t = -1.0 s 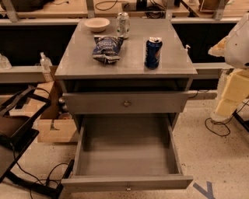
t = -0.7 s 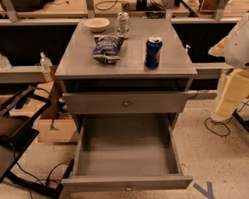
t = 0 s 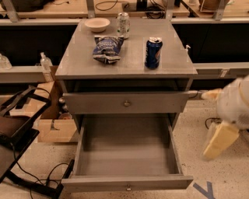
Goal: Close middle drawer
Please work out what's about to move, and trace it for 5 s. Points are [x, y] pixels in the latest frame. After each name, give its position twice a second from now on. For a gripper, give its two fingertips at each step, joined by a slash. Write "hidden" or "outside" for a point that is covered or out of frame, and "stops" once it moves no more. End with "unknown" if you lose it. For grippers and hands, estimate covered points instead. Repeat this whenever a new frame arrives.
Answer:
gray wooden drawer with knob: [127, 155] [127, 155] [127, 155] [127, 155] [127, 155] [127, 155] [127, 155] [127, 155] [127, 155] [127, 152] [127, 149]
robot gripper: [202, 96]/[206, 158] [196, 117]/[195, 173] [189, 137]/[184, 188] [190, 142]/[184, 193] [189, 155]/[181, 197] [182, 176]/[181, 190] [177, 190]/[178, 194] [175, 192]/[176, 196] [173, 195]/[174, 197] [168, 189]/[169, 193] [163, 183]/[165, 188]

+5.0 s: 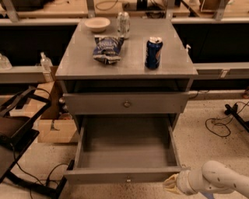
gray wooden drawer with knob: [127, 149] [127, 147] [127, 142] [127, 138] [127, 136] [126, 132] [127, 130] [127, 128] [126, 126] [126, 125] [126, 123]
robot gripper: [163, 183]/[165, 188] [164, 182]/[165, 187] [162, 176]/[163, 181] [158, 169]/[159, 174] [151, 162]/[152, 166] [148, 158]/[149, 161] [144, 153]/[146, 157] [146, 148]/[148, 152] [146, 144]/[148, 148] [146, 145]/[148, 148] [147, 141]/[149, 144]

